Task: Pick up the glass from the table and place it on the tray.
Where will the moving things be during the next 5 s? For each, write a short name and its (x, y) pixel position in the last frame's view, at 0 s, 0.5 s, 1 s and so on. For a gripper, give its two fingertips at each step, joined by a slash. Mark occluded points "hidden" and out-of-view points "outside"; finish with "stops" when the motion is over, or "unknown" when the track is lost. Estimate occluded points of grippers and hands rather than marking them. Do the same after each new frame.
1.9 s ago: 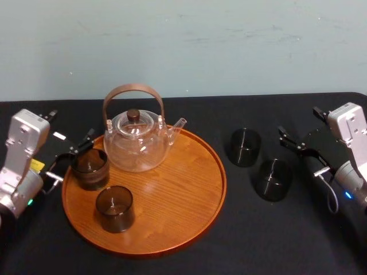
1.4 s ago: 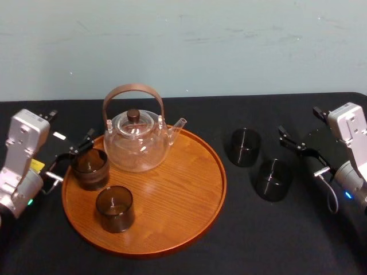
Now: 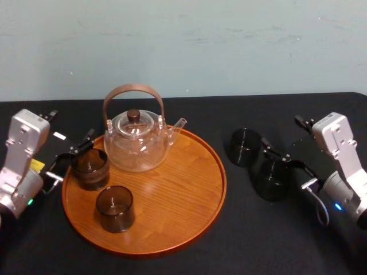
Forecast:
robot's right gripper: (265, 138)/(296, 118) (256, 155)/(287, 134) (259, 173)/(291, 153) (265, 179)/(297, 160) (268, 183)/(301, 166) (267, 183)/(299, 168) (266, 184)/(297, 170) (263, 182)/(293, 168) (261, 177)/(290, 164) (259, 174)/(288, 161) (259, 175)/(288, 161)

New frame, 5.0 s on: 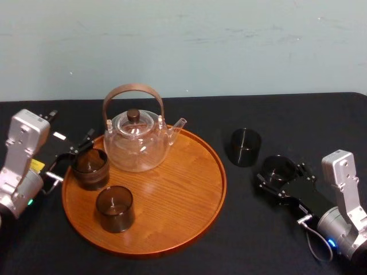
dark tinted glass: (277, 176) (277, 175) (272, 174) (248, 171) (223, 170) (193, 184) (175, 194) (166, 199) (162, 206) (161, 209) (161, 209)
robot's right gripper: (259, 175)/(288, 161) (260, 174)/(286, 162) (255, 173)/(281, 160) (231, 168)/(256, 149) (205, 175)/(228, 153) (174, 191)/(196, 166) (157, 202)/(178, 175) (148, 206)/(169, 179) (144, 214)/(164, 187) (145, 217)/(165, 190) (144, 217)/(166, 188)

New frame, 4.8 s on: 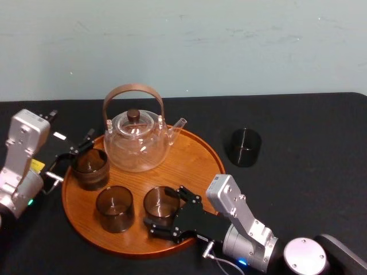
robot's right gripper: (145, 216)/(165, 190) (144, 217)/(166, 188) (154, 205)/(177, 174) (187, 199)/(215, 171) (235, 188)/(265, 167) (251, 168)/(282, 153) (247, 160)/(276, 145) (243, 155)/(270, 141) (236, 149)/(263, 135) (233, 145)/(259, 131) (233, 145)/(258, 131)

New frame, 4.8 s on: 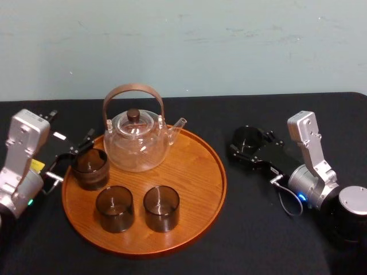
dark tinted glass: (247, 145) (247, 144) (247, 144) (242, 141) (227, 144) (210, 149) (193, 154) (189, 159) (188, 163) stops
robot's right gripper: (232, 145)/(258, 131) (234, 144)/(257, 131) (234, 144)/(257, 132) (230, 142)/(252, 127) (208, 143)/(230, 124) (184, 151)/(205, 130) (176, 157)/(196, 136) (175, 163)/(195, 143) (175, 163)/(197, 141) (184, 152)/(207, 129) (212, 144)/(240, 123)

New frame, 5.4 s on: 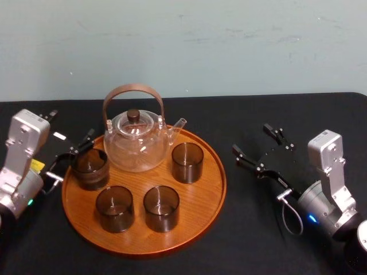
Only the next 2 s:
robot's right gripper: (235, 144)/(264, 126) (244, 148)/(274, 132) (248, 151)/(278, 136) (248, 150)/(278, 135) (250, 149)/(281, 134)

